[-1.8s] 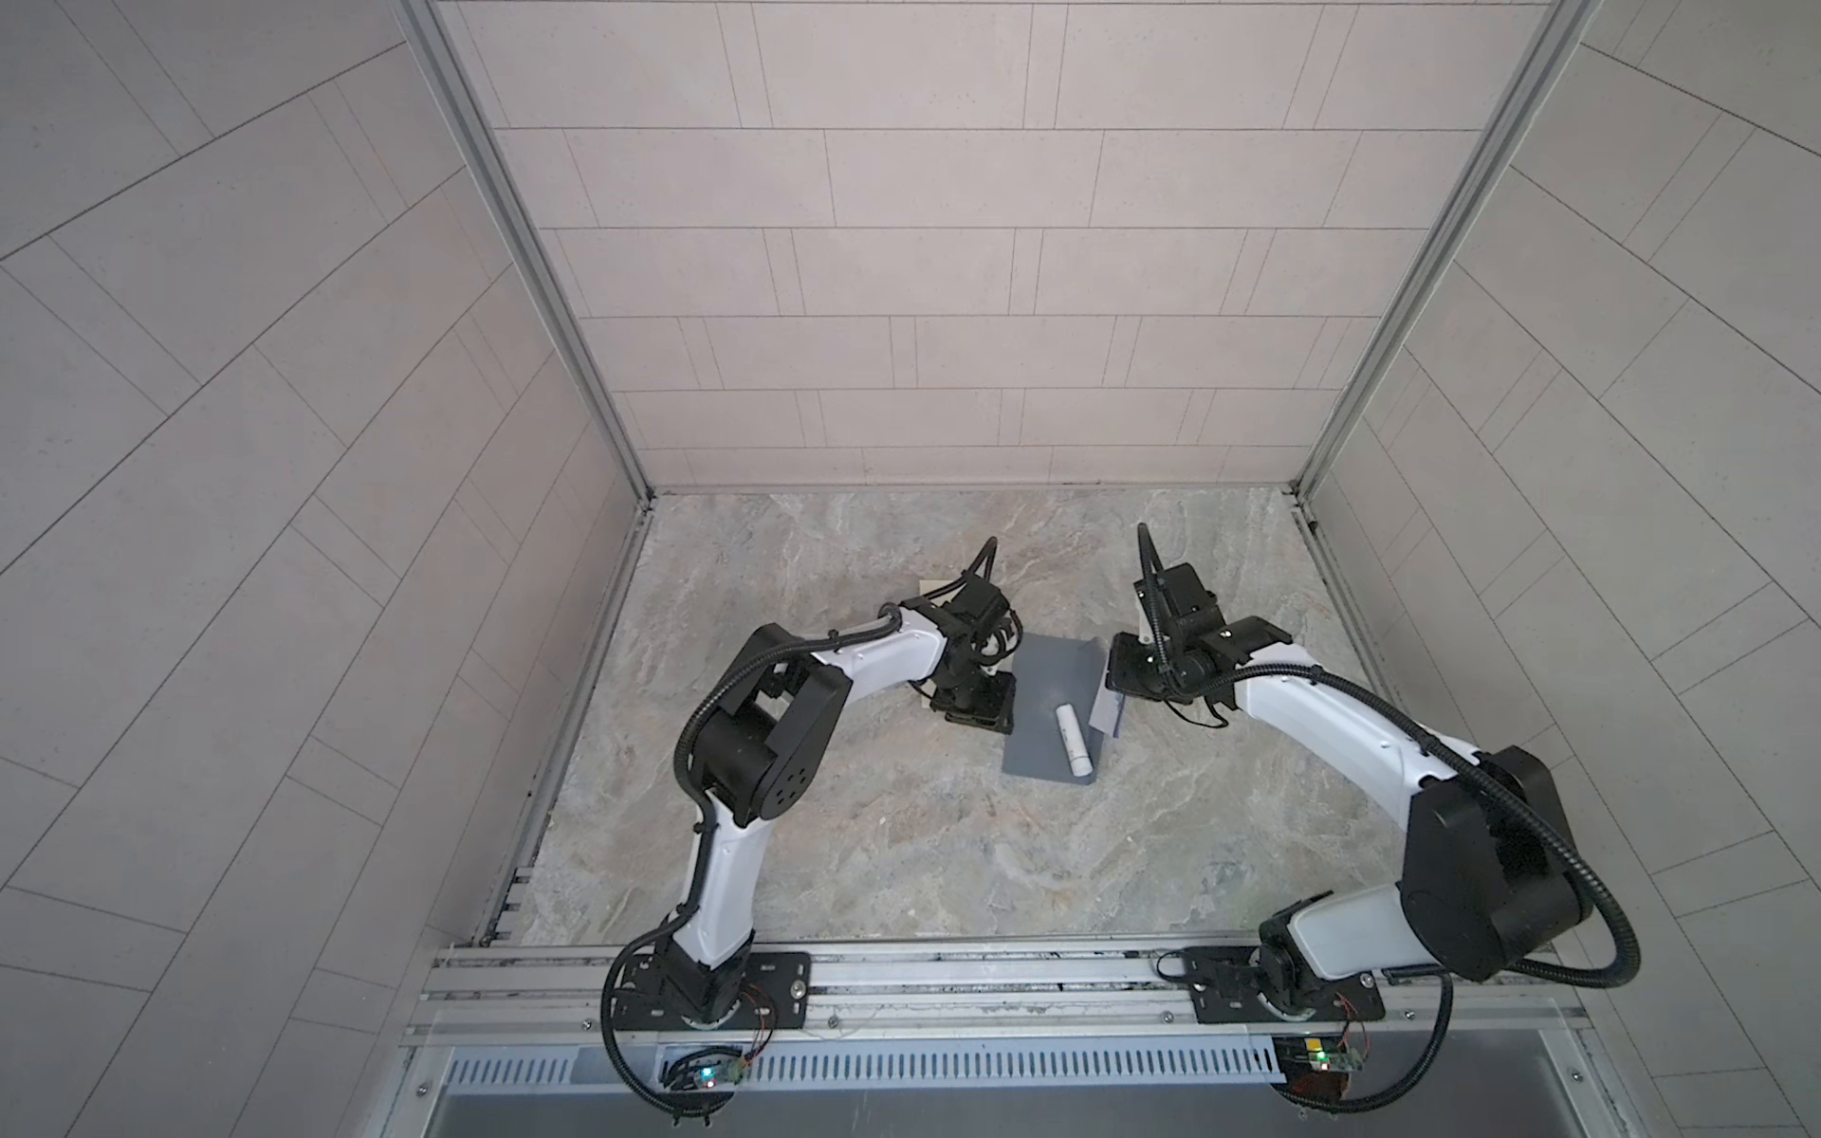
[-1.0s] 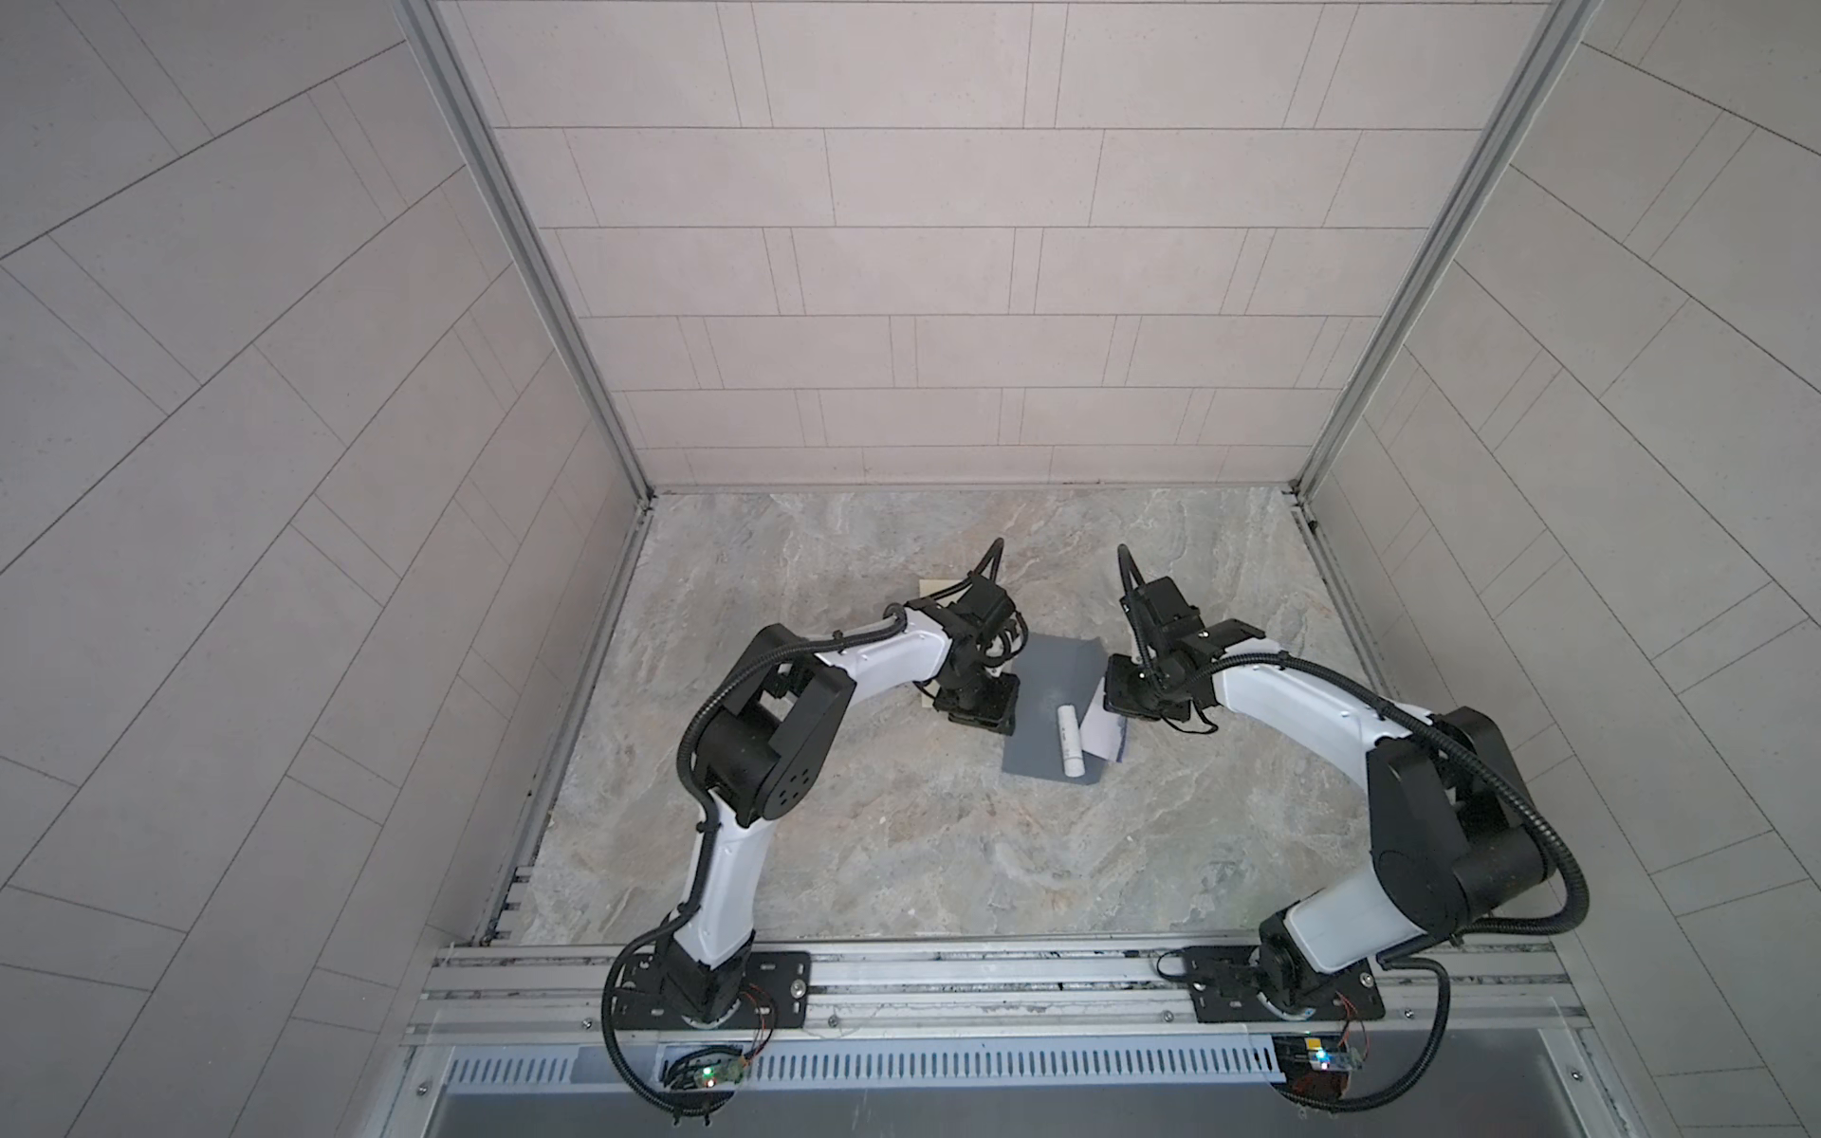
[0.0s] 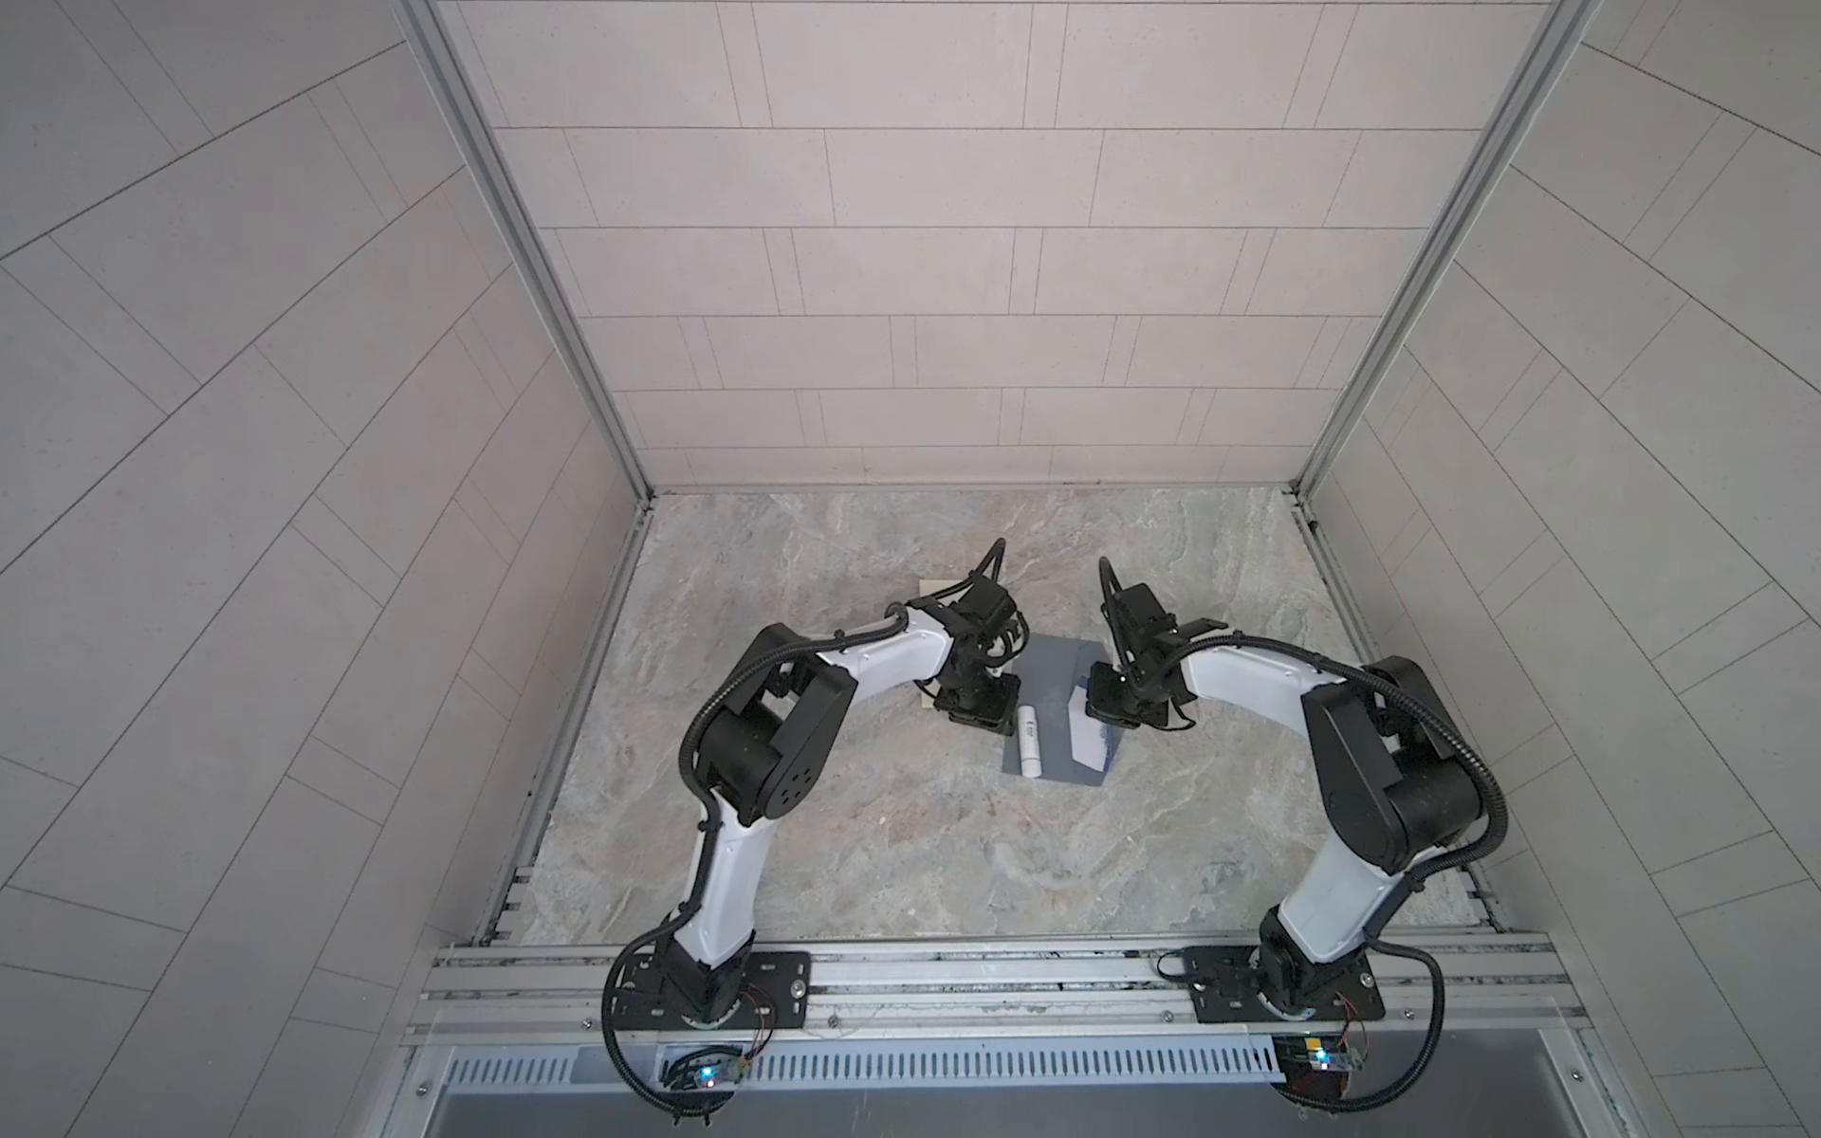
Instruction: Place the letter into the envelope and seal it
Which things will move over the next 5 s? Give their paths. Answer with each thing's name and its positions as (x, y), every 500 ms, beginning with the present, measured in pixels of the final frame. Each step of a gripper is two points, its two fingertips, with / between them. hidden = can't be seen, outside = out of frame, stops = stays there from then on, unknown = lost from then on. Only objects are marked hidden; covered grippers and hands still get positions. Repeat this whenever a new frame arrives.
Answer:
white glue stick: (1027, 740) (1024, 731) (1024, 731) (1026, 731) (1029, 731) hidden hidden hidden (1010, 686) (992, 617) (999, 575)
left gripper: (1010, 734)/(1016, 720) (1010, 734)/(1016, 720) (1010, 734)/(1016, 720) (1012, 734)/(1018, 720) (1013, 734)/(1019, 720) (1012, 728)/(1019, 713) (1009, 719)/(1019, 703) (1007, 708)/(1019, 691) (1005, 692)/(1021, 677) (986, 618)/(1006, 601) (986, 575)/(1004, 554)
right gripper: (1087, 714)/(1087, 700) (1064, 697)/(1067, 683) (1070, 699)/(1071, 683) (1050, 693)/(1052, 678) (1036, 690)/(1039, 676) (1031, 708)/(1034, 689) (1022, 735)/(1025, 709) (1013, 750)/(1016, 721) (1001, 715)/(1001, 696) (1033, 647)/(1028, 628) (1028, 607)/(1027, 588)

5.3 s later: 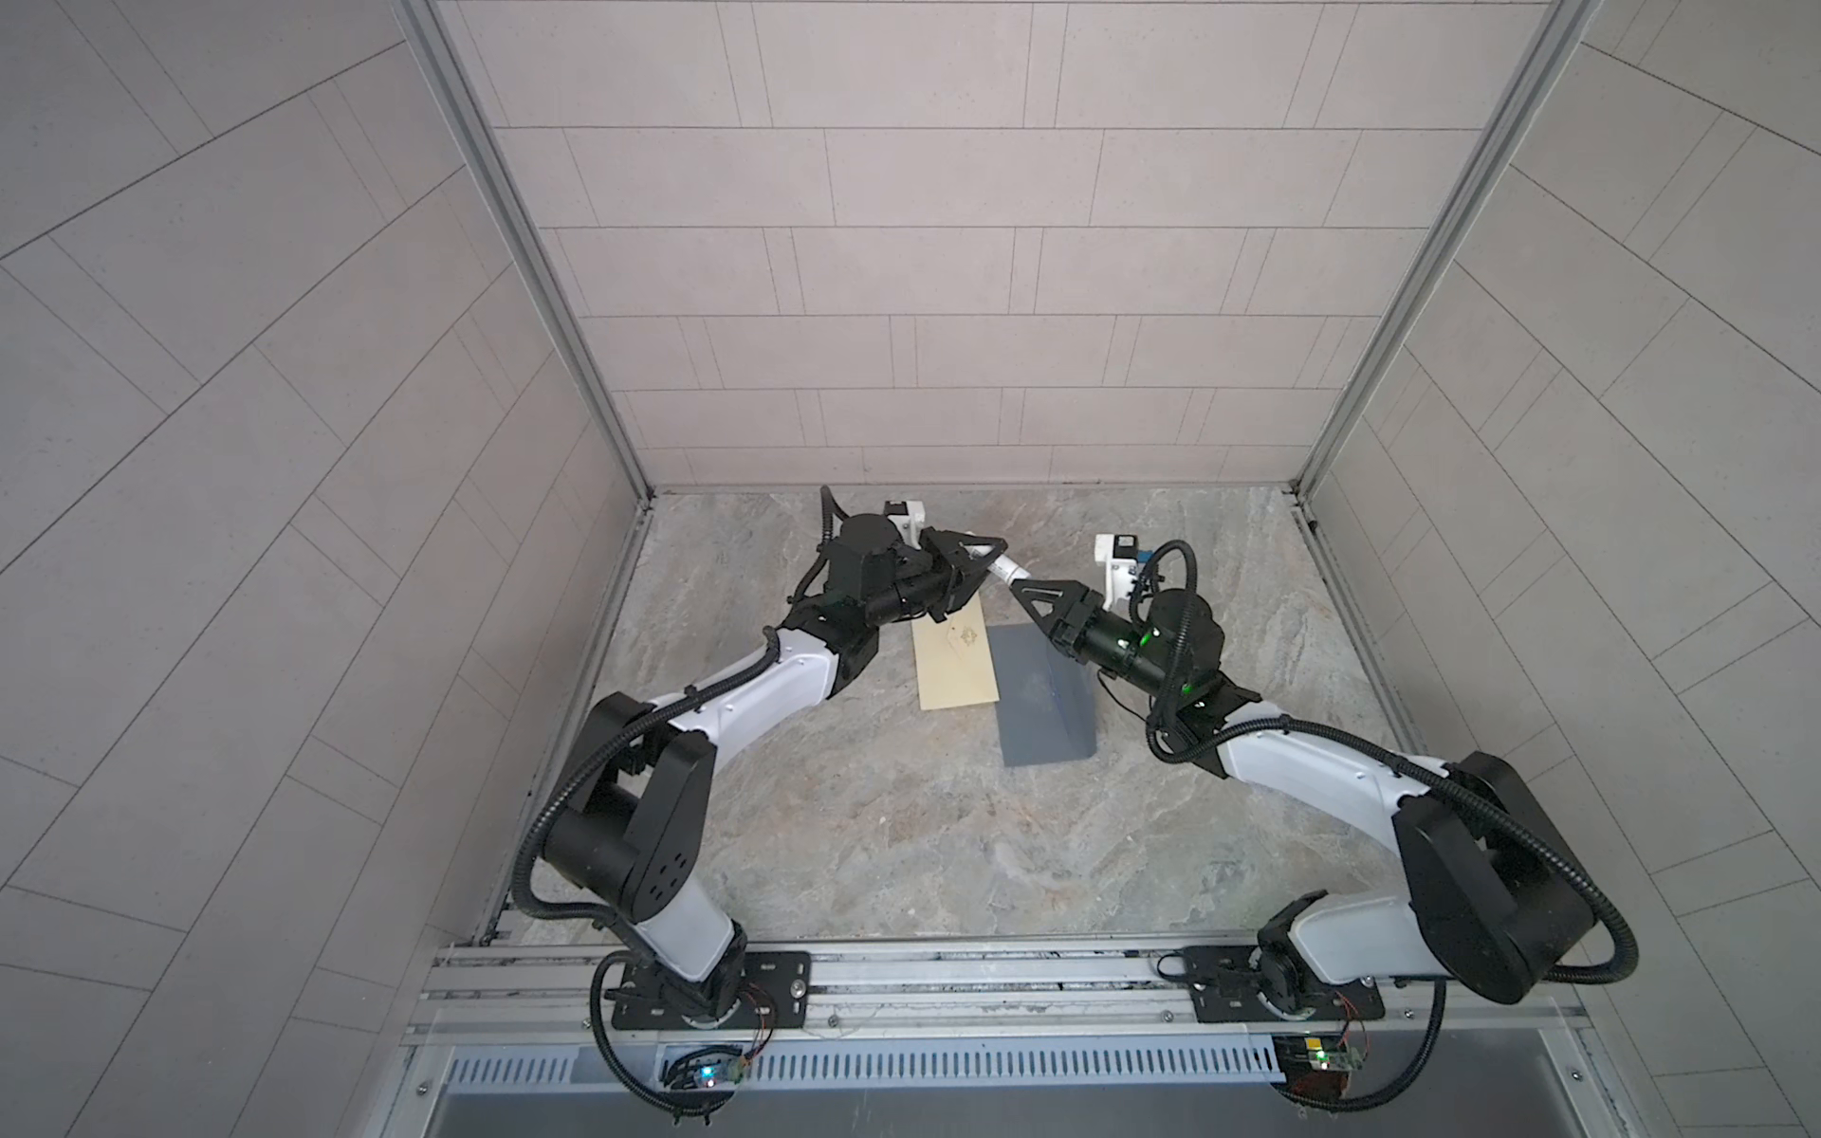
white glue stick: (1004, 566) (1020, 564) (1035, 561) (1049, 647) (1034, 673) stops
left gripper: (987, 566)/(1004, 543) (976, 580)/(993, 559) (964, 595)/(981, 574) (936, 669)/(961, 652) (944, 690)/(964, 679) (969, 698)/(985, 687) (989, 714)/(1013, 705) (1002, 728)/(1039, 721) (1009, 716)/(1033, 707) (1002, 708)/(1015, 700) (999, 708)/(1010, 700)
right gripper: (1013, 595)/(1019, 578) (1022, 583)/(1027, 566) (1032, 571)/(1035, 554) (1043, 653)/(1054, 644) (1026, 679)/(1040, 673) (1021, 676)/(1037, 671) (1023, 673)/(1039, 669) (1032, 673)/(1046, 669) (1036, 676)/(1050, 670) (1025, 679)/(1041, 673) (1020, 678)/(1037, 673)

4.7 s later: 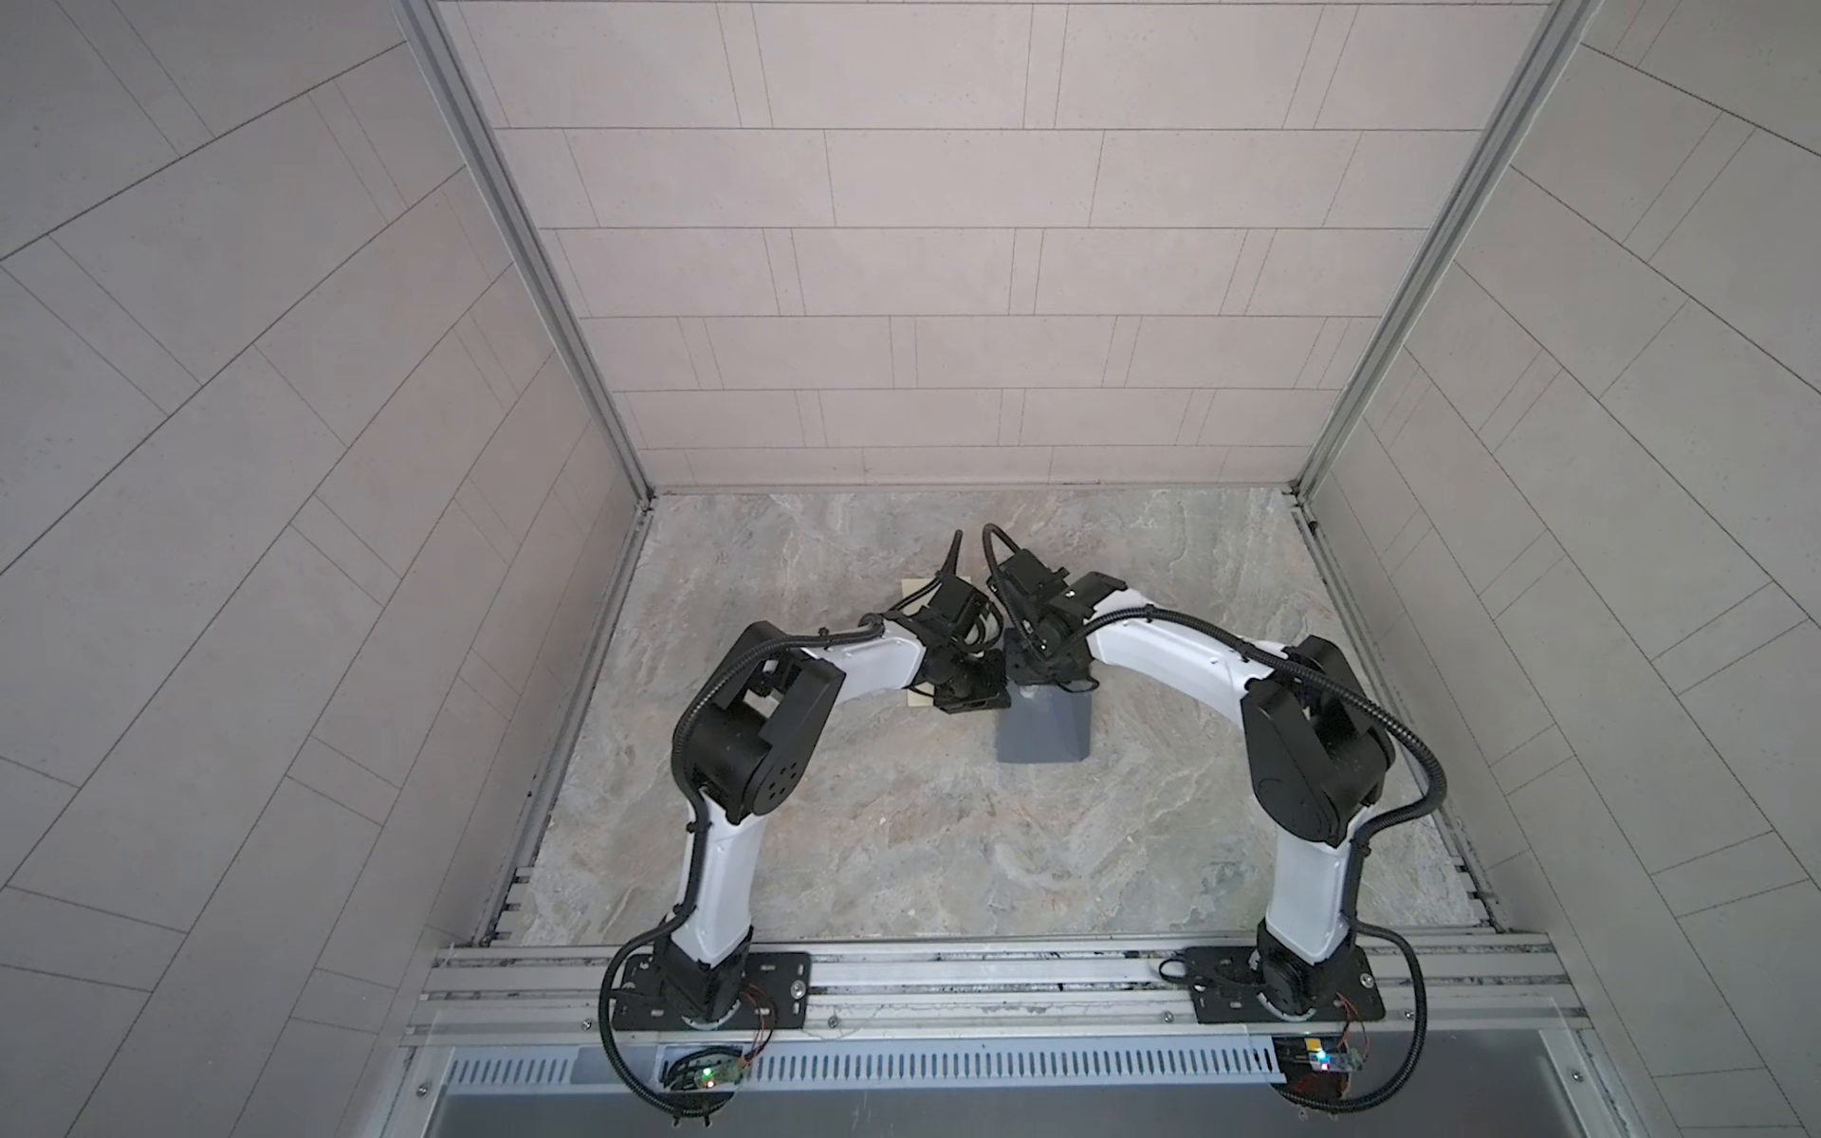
white glue stick: (1027, 674) (1033, 674) (1033, 676) (1033, 677) (1030, 674) (1037, 675) (1099, 687) (1117, 709) (1106, 739) stops
right gripper: (1019, 680)/(1036, 674) (1021, 677)/(1039, 671) (1023, 680)/(1040, 674) (1024, 682)/(1041, 677) (1019, 674)/(1036, 671) (1031, 678)/(1045, 672) (1091, 687)/(1097, 676) (1105, 702)/(1107, 688) (1094, 707)/(1095, 692) (1056, 702)/(1058, 688) (1031, 698)/(1033, 683)

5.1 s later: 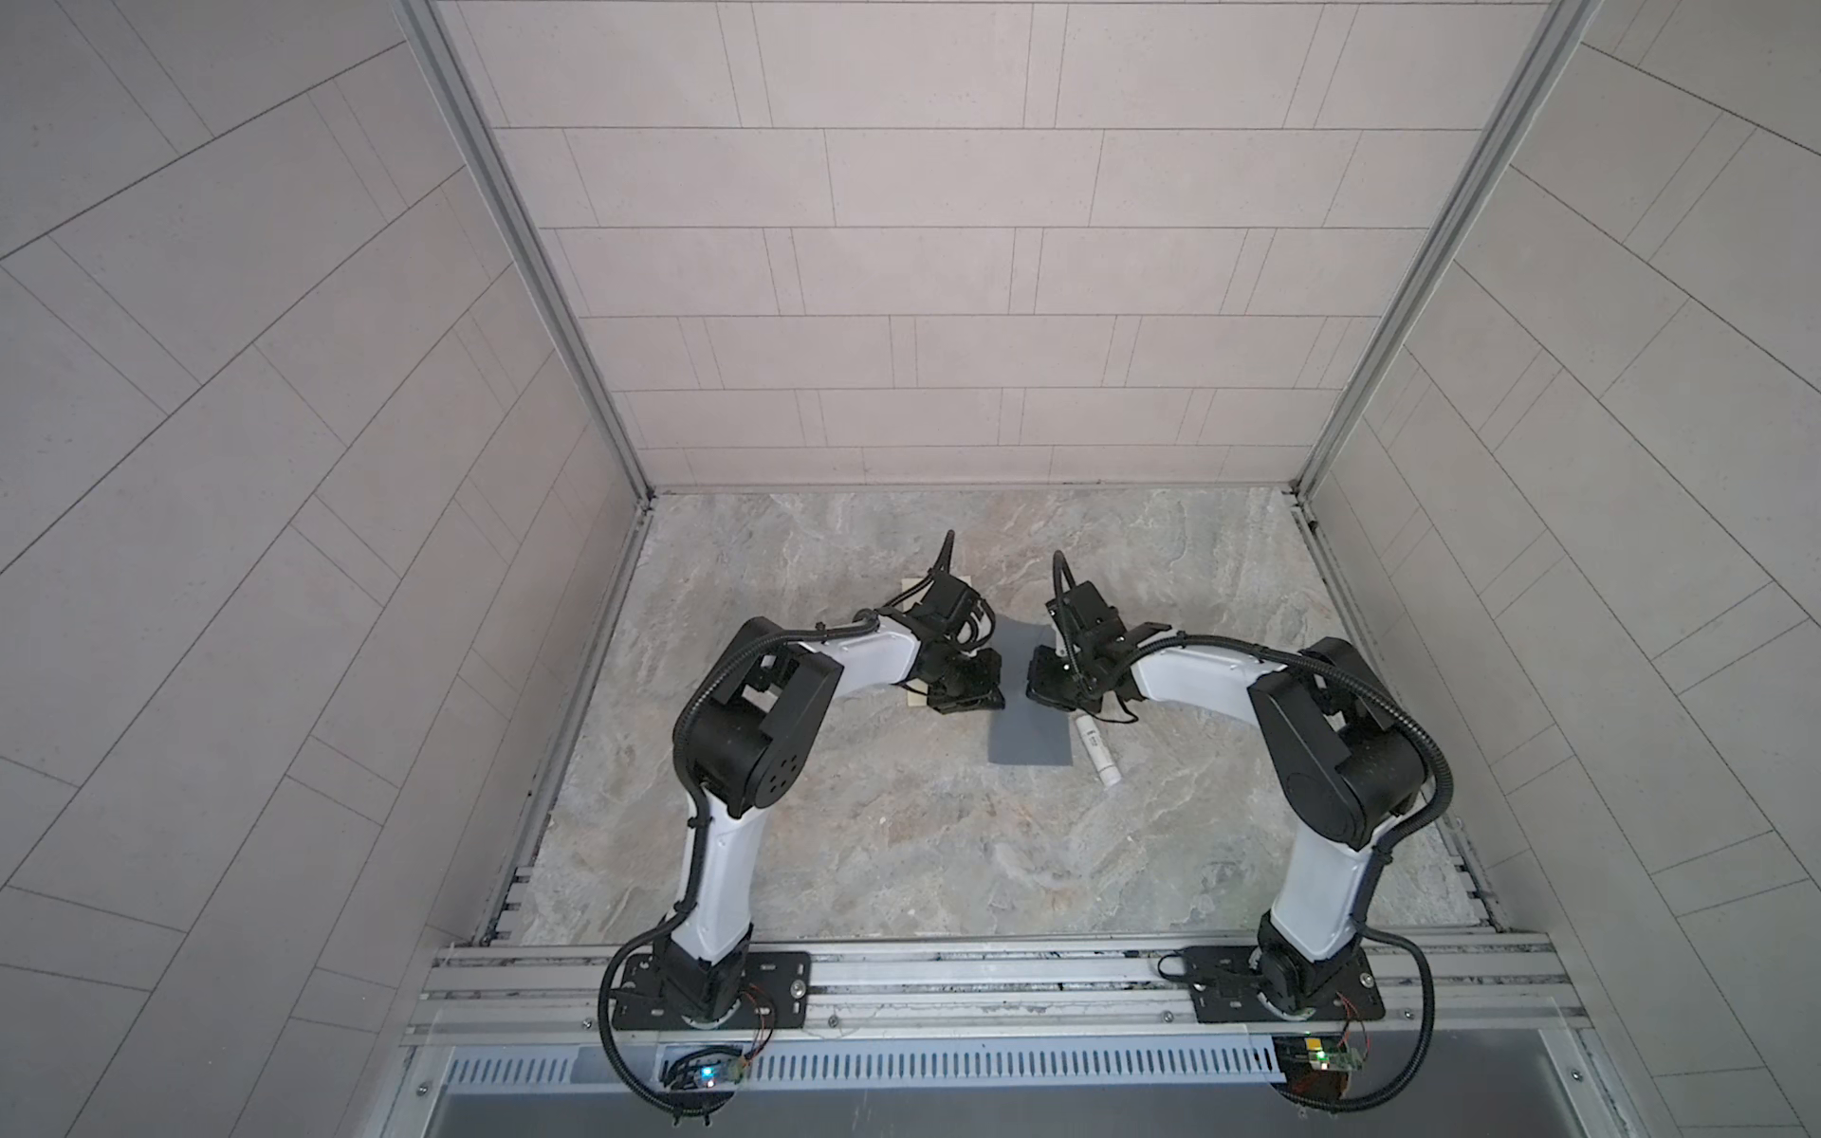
white glue stick: (1098, 751) (1098, 751) (1098, 751) (1098, 751) (1098, 751) hidden hidden hidden (1022, 691) (1021, 671) (1024, 666)
left gripper: (996, 711)/(1007, 703) (993, 711)/(1004, 703) (995, 716)/(1006, 707) (992, 714)/(1004, 705) (1000, 692)/(1012, 682) (1018, 681)/(1030, 669) (1035, 683)/(1047, 669) (1027, 685)/(1042, 669) (1020, 681)/(1038, 664) (1017, 667)/(1037, 650) (1015, 651)/(1035, 634)
right gripper: (1027, 697)/(1030, 683) (1013, 691)/(1016, 677) (1020, 707)/(1021, 693) (1019, 709)/(1021, 695) (1052, 699)/(1055, 683) (1079, 724)/(1081, 702) (1081, 769)/(1081, 738) (1042, 732)/(1044, 710) (1014, 704)/(1017, 687) (1011, 692)/(1014, 675) (1009, 681)/(1015, 665)

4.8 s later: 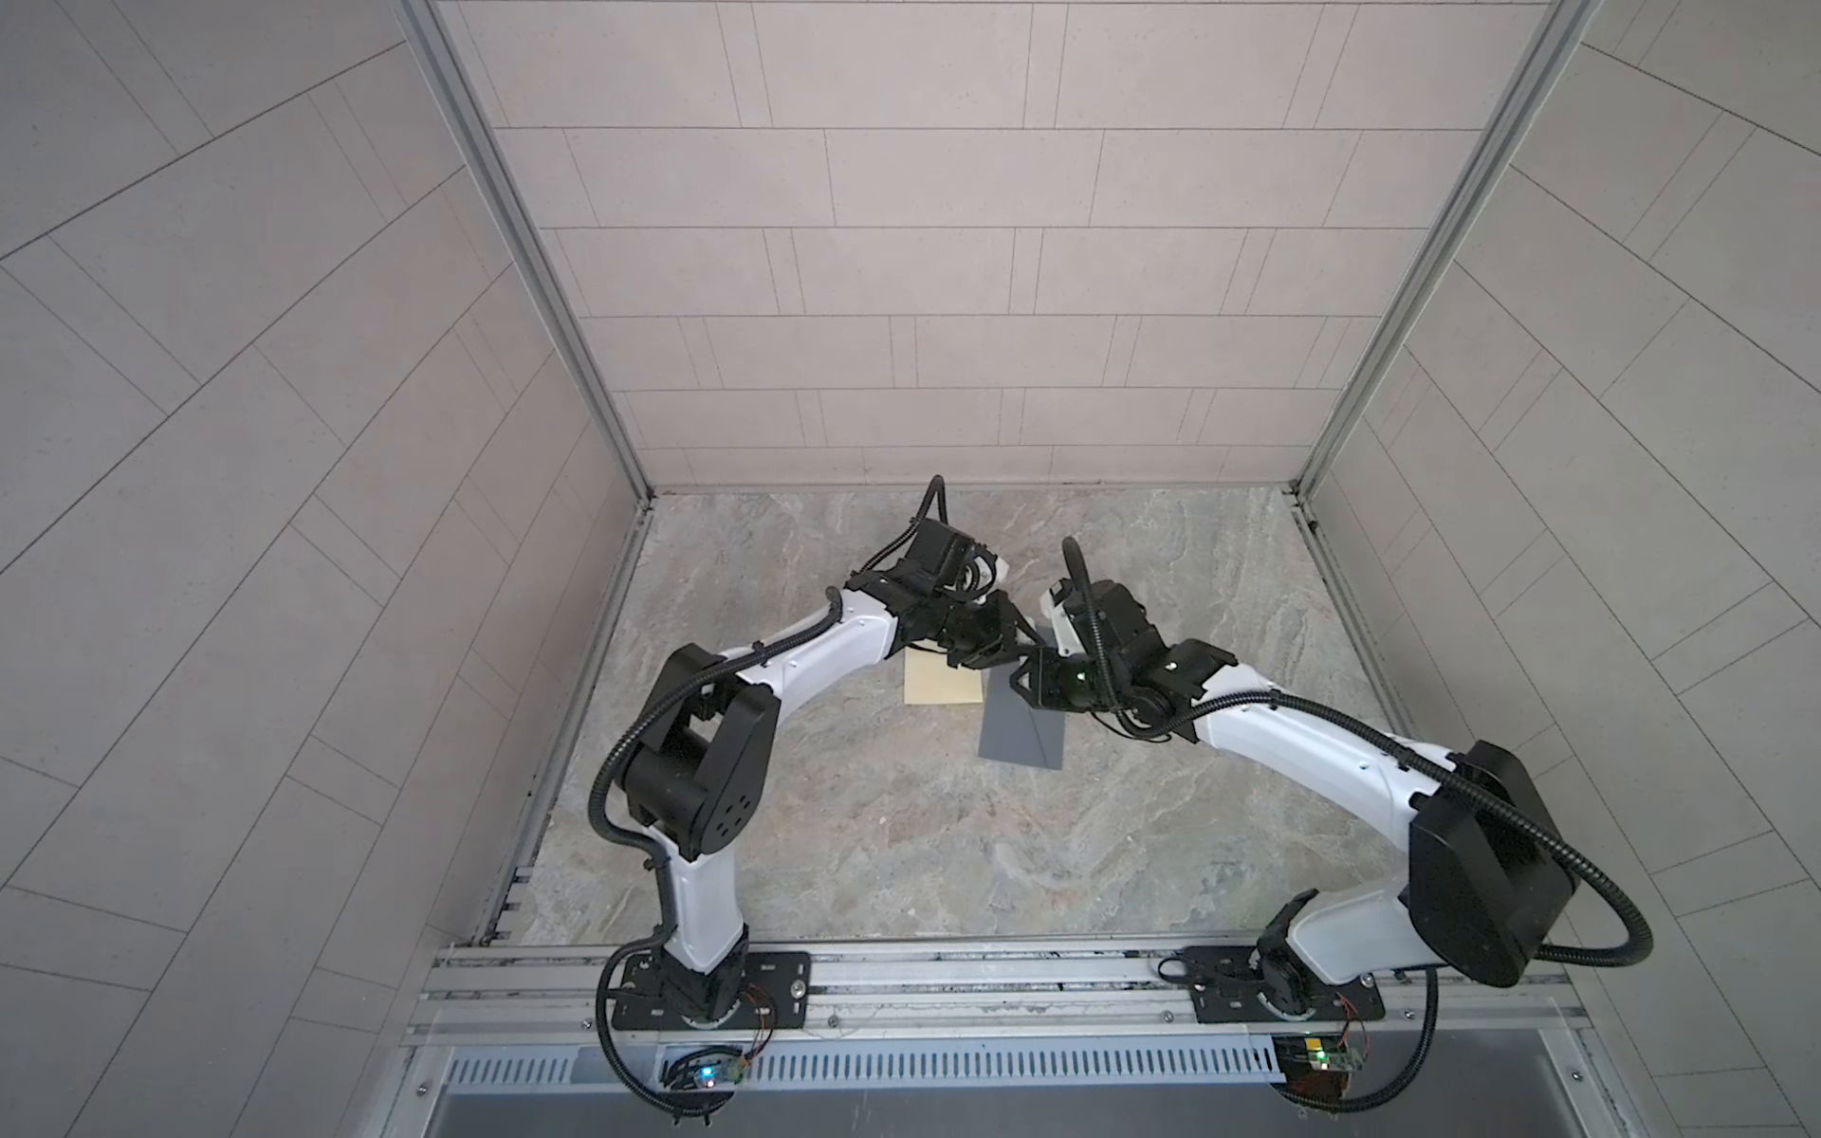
white glue stick: (1024, 666) hidden hidden (1042, 644) (1044, 639) (1044, 642) (1042, 651) (1054, 629) (1051, 628) hidden (1053, 623)
left gripper: (1019, 657)/(1039, 640) (1008, 640)/(1028, 623) (1018, 640)/(1039, 625) (1036, 642)/(1061, 627) (1037, 637)/(1061, 622) (1037, 639)/(1060, 625) (1036, 644)/(1059, 632) (1048, 628)/(1071, 619) (1045, 626)/(1070, 617) stops
right gripper: (1013, 688)/(1016, 671) (1002, 667)/(1014, 652) (1029, 663)/(1032, 646) (1045, 668)/(1041, 650) (1041, 672)/(1042, 652) (1038, 676)/(1045, 656) (1067, 666)/(1064, 644) (1054, 663)/(1048, 642) (1047, 663)/(1042, 643) (1043, 665)/(1053, 649) (1068, 674)/(1067, 651)

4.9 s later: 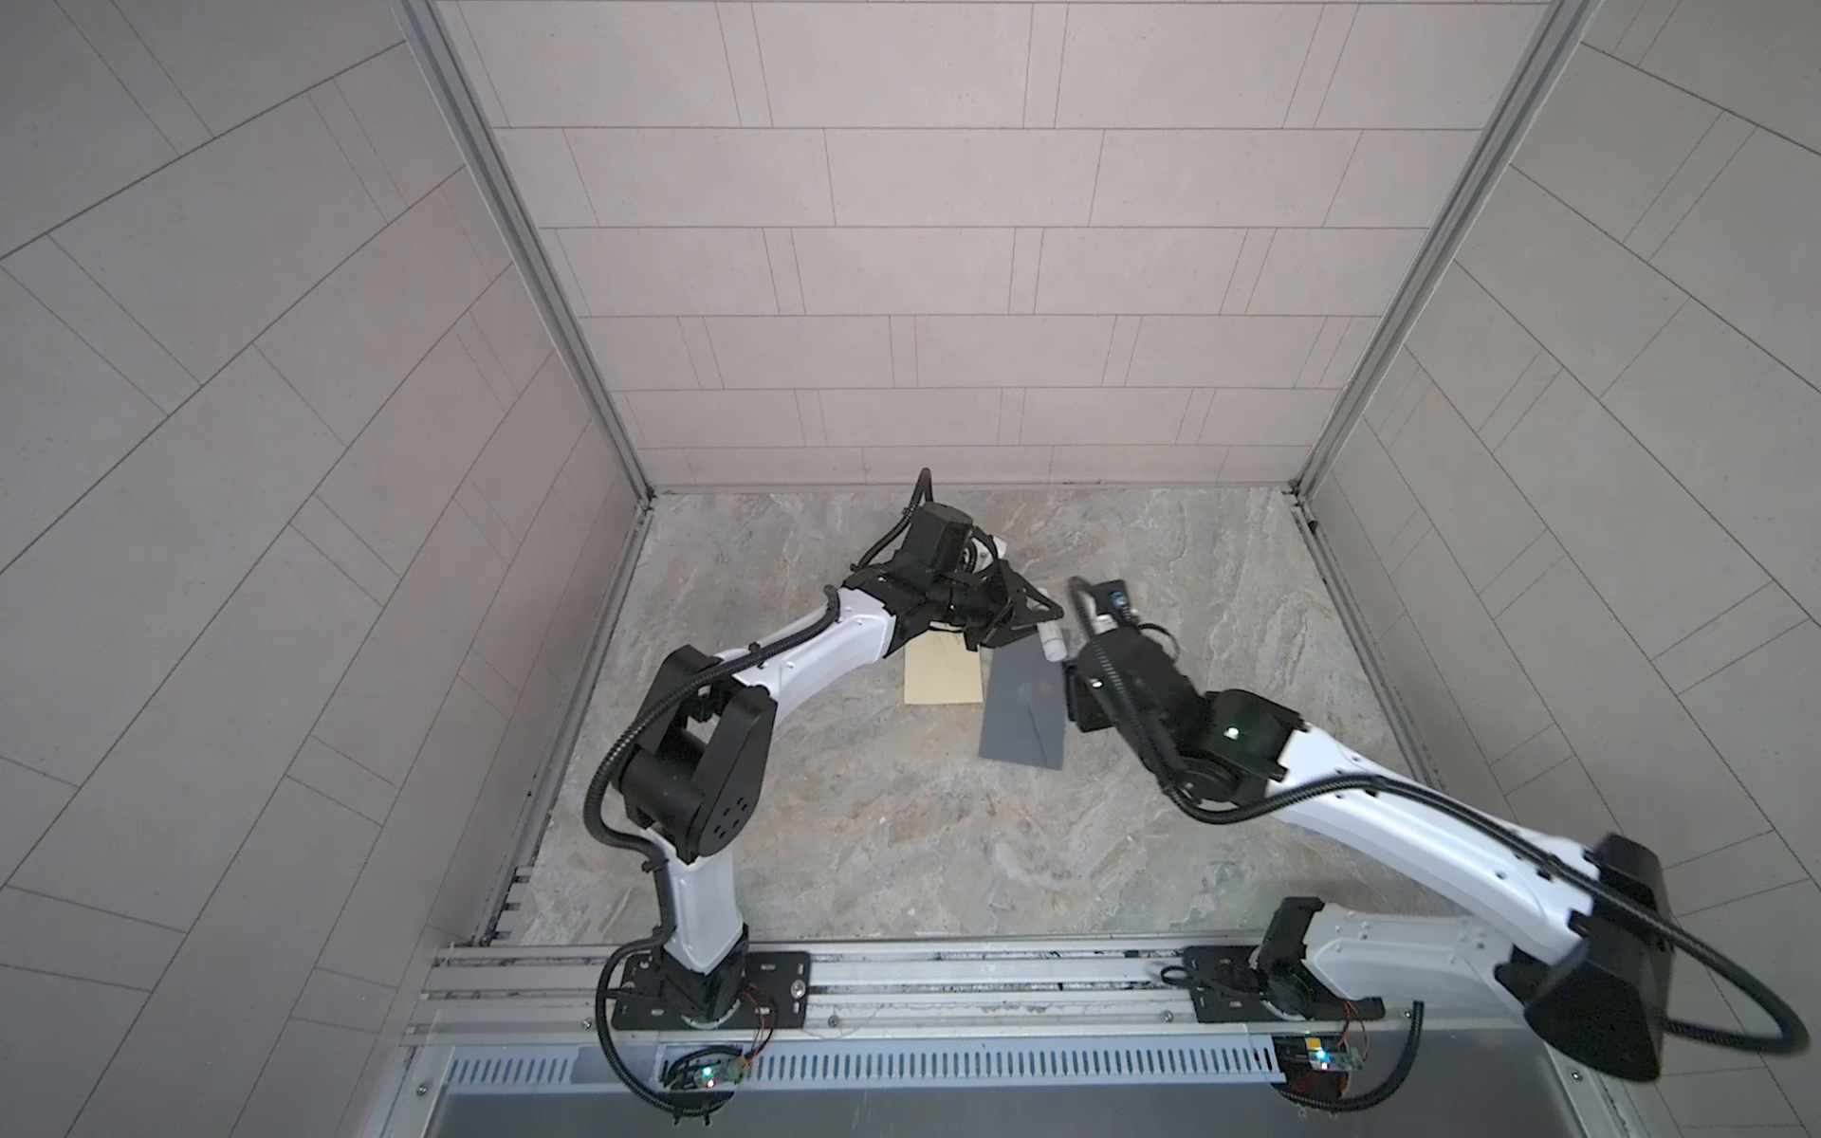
white glue stick: (1050, 632) (1061, 600) (1067, 579) (1055, 601) (1043, 623) (1030, 636) (1018, 644) (1013, 650) (1011, 655) (971, 693) (934, 717)
left gripper: (1041, 623)/(1064, 612) (1054, 601)/(1075, 585) (1061, 586)/(1081, 566) (1046, 599)/(1067, 582) (1030, 612)/(1053, 597) (949, 653)/(970, 642) (849, 700)/(869, 694) (853, 700)/(873, 695) (851, 702)/(871, 696) (870, 681)/(889, 671) (892, 654)/(914, 642)
right gripper: (1070, 680)/(1070, 657) (1064, 656)/(1060, 635) (1057, 639)/(1053, 619) (1048, 645)/(1051, 628) (1039, 652)/(1050, 637) (1028, 662)/(1044, 647) (1018, 673)/(1034, 658) (1012, 678)/(1030, 664) (1009, 684)/(1028, 669) (971, 721)/(990, 706) (937, 744)/(954, 727)

